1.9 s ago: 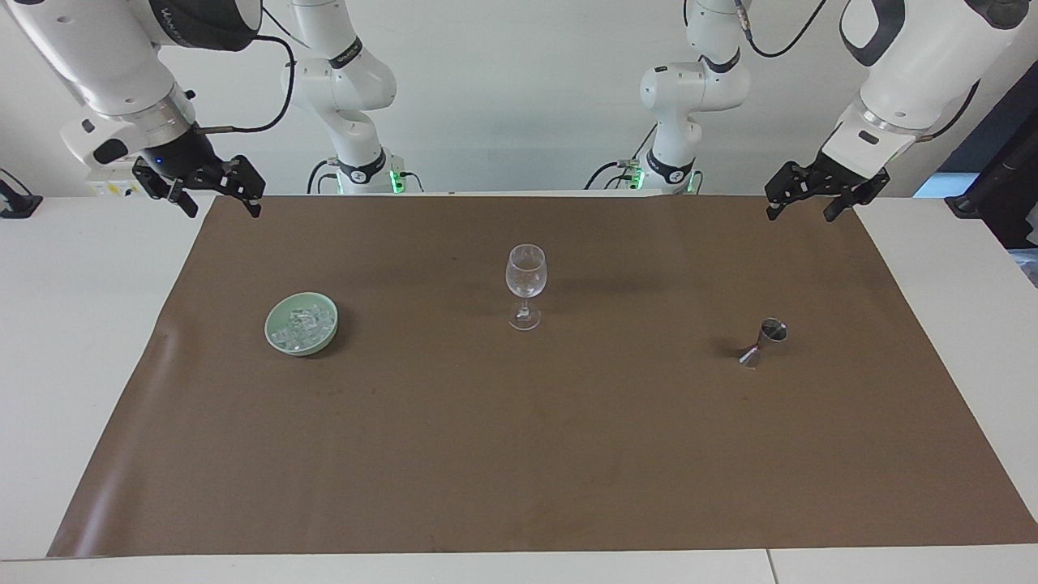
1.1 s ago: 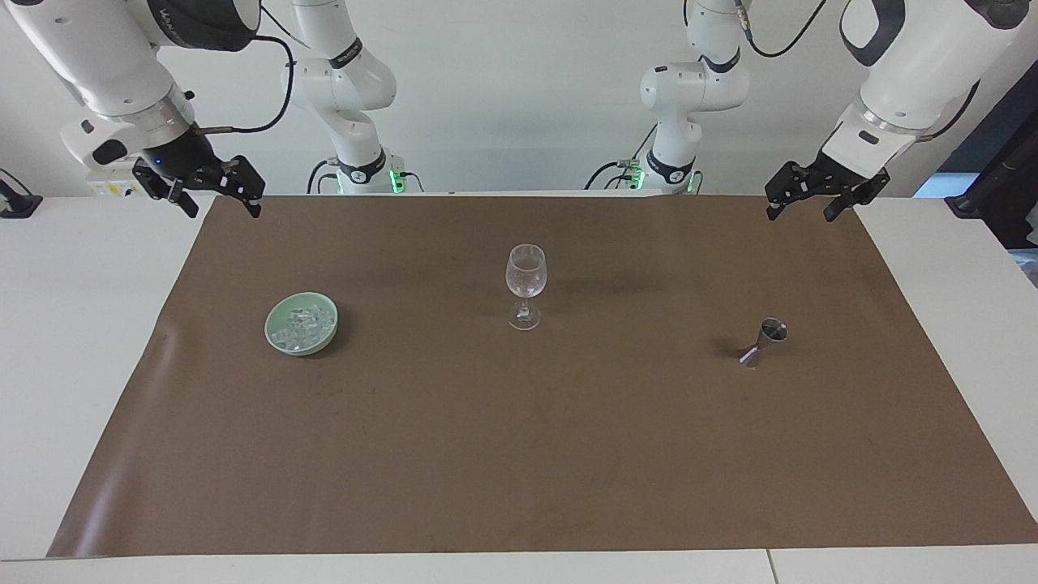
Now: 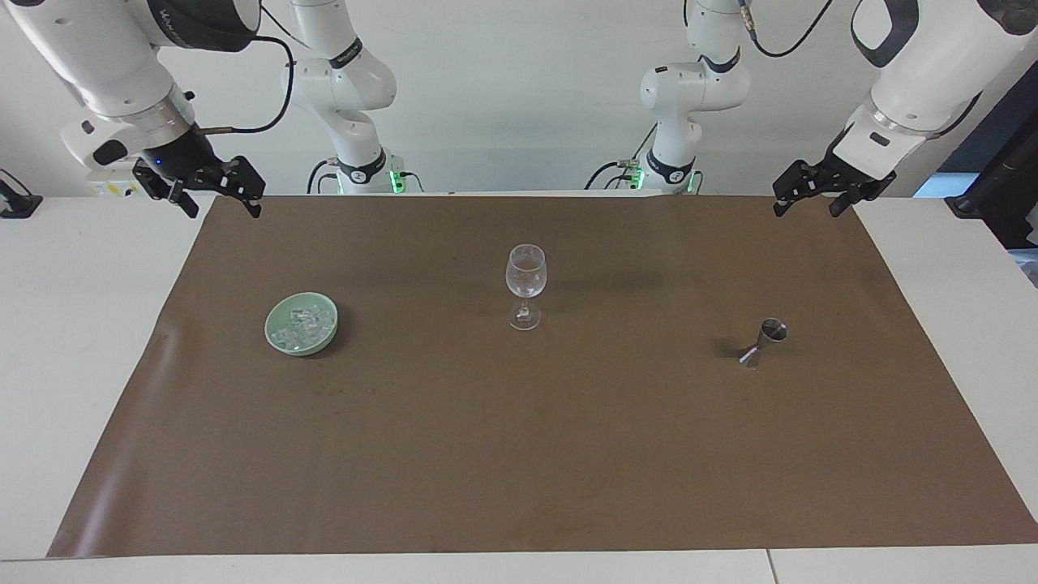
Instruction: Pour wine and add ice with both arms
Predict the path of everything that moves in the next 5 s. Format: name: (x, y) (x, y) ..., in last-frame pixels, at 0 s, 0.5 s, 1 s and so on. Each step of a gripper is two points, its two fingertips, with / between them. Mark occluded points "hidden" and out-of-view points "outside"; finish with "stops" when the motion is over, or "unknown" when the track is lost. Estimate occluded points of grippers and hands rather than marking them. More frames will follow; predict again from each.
robot's left gripper: (781, 212)/(833, 211) (780, 213)/(832, 213) (782, 227)/(835, 228) (789, 294)/(842, 294) (785, 296)/(828, 280) (787, 302)/(800, 269) (836, 362)/(824, 318) (861, 393)/(836, 351) (812, 370)/(791, 330) (787, 358)/(761, 321) (779, 356)/(748, 323)

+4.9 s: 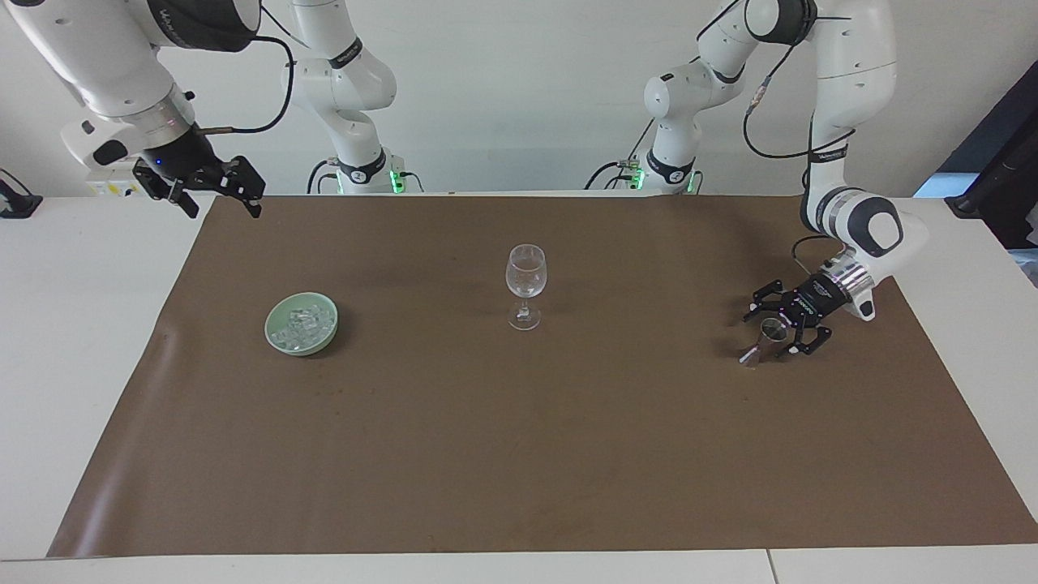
metal jigger: (762, 342) (762, 342) (762, 342) (763, 341) (769, 331) (741, 300) (681, 269) (619, 251) (586, 248) (571, 256) (567, 262)
robot's left gripper: (778, 356)/(747, 323) (778, 361)/(744, 329) (773, 364)/(740, 334) (761, 357)/(753, 349) (774, 350)/(765, 343) (755, 316)/(746, 308) (669, 277)/(662, 268) (620, 268)/(615, 259) (584, 264)/(581, 255) (571, 272)/(569, 264) (570, 277)/(569, 269)
robot's right gripper: (197, 213)/(255, 213) (197, 213)/(255, 213) (197, 213)/(255, 213) (197, 213)/(255, 213) (197, 213)/(255, 213) (197, 213)/(255, 213) (196, 213)/(254, 213) (216, 241)/(272, 238) (250, 278)/(299, 273) (269, 305)/(309, 301) (284, 313)/(324, 308)

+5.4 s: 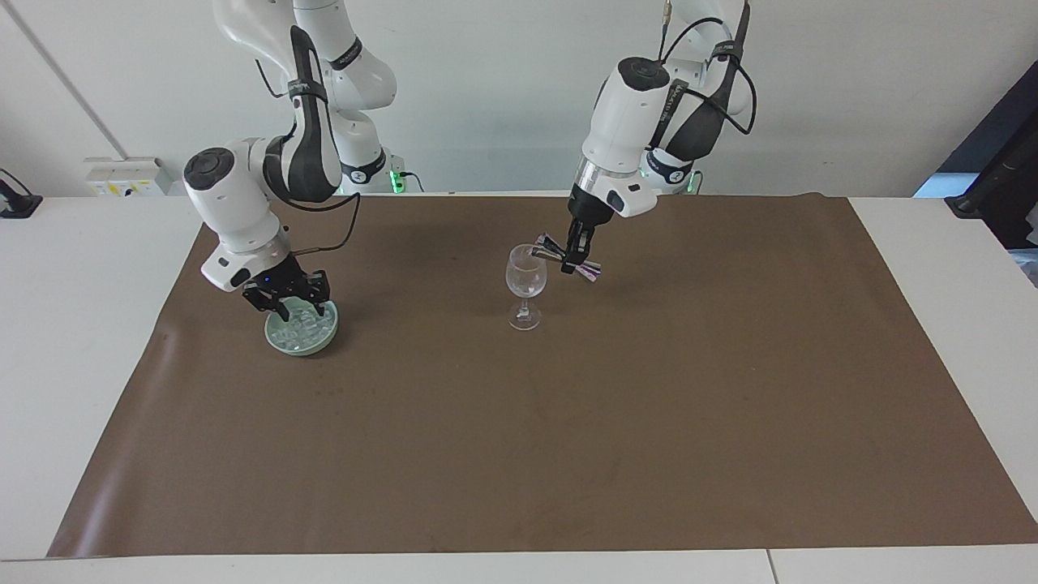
metal jigger: (566, 258) (568, 255) (566, 256) (560, 258) (559, 260) (558, 259) (579, 266) (620, 283) (706, 318) (722, 332) (746, 338)
robot's left gripper: (567, 272)/(567, 265) (567, 269)/(570, 262) (568, 270)/(572, 265) (564, 270)/(569, 265) (559, 274)/(565, 270) (558, 272)/(562, 267) (568, 276)/(570, 269) (617, 298)/(615, 290) (706, 336)/(701, 327) (714, 348)/(709, 339) (751, 359)/(744, 349)
robot's right gripper: (287, 319)/(322, 314) (290, 324)/(321, 320) (291, 324)/(319, 319) (289, 326)/(316, 320) (291, 326)/(318, 321) (294, 325)/(319, 320) (295, 325)/(319, 320) (301, 325)/(323, 320) stops

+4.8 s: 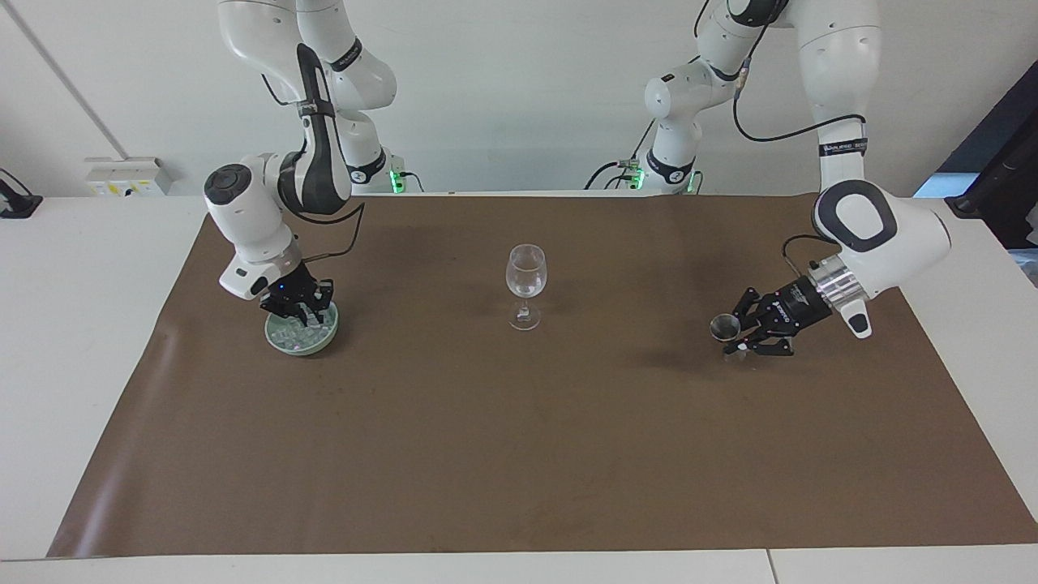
metal jigger: (731, 336) (761, 340) (754, 332) stops
clear ice cube: (311, 321) (311, 321) (307, 318) (326, 299) (399, 272) (489, 249) (528, 244) (532, 248) (530, 250) (526, 279) (525, 284)
robot's left gripper: (728, 352)/(723, 343) (760, 357)/(753, 348) (752, 348)/(745, 339) (749, 340)/(741, 332) (767, 347)/(738, 318) (785, 340)/(752, 309) (781, 331)/(767, 299) (827, 326)/(828, 295) (787, 304)/(817, 285) (742, 261)/(790, 256) (754, 236)/(806, 234)
robot's right gripper: (308, 324)/(320, 321) (308, 325)/(319, 322) (303, 326)/(314, 323) (310, 307)/(322, 304) (405, 264)/(419, 261) (487, 253)/(500, 252) (524, 243)/(538, 241) (527, 253)/(539, 251) (524, 253)/(537, 252) (521, 253)/(539, 250) (505, 252)/(524, 250)

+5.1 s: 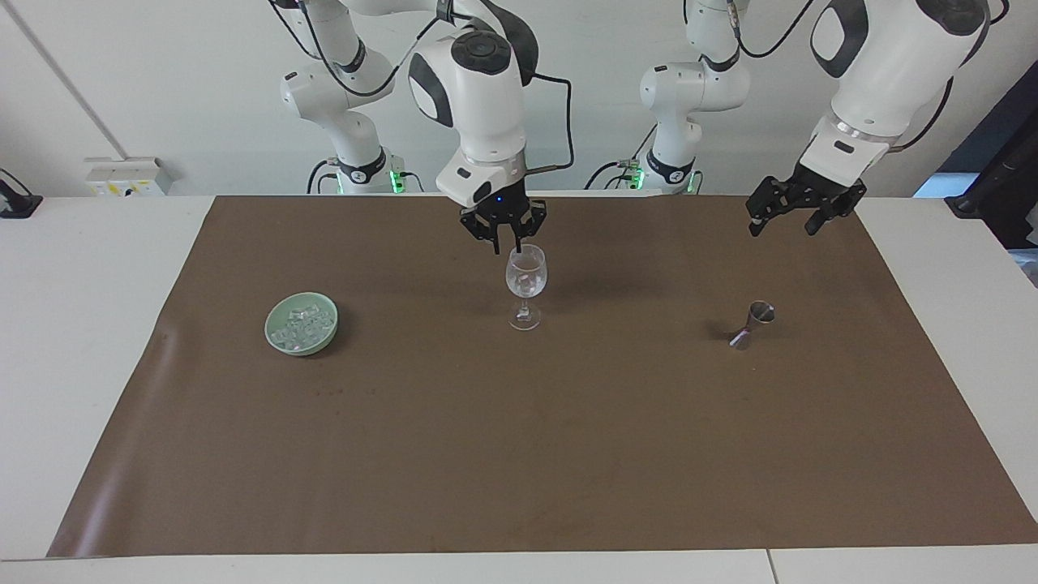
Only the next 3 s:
robot's left gripper: (757, 232)/(809, 231) (764, 221)/(815, 220) (771, 220)/(822, 218) (777, 220)/(827, 218) stops
robot's right gripper: (499, 251)/(518, 250) (392, 243)/(438, 246) (254, 214)/(309, 220) (193, 193)/(246, 200) (182, 199)/(237, 201) stops

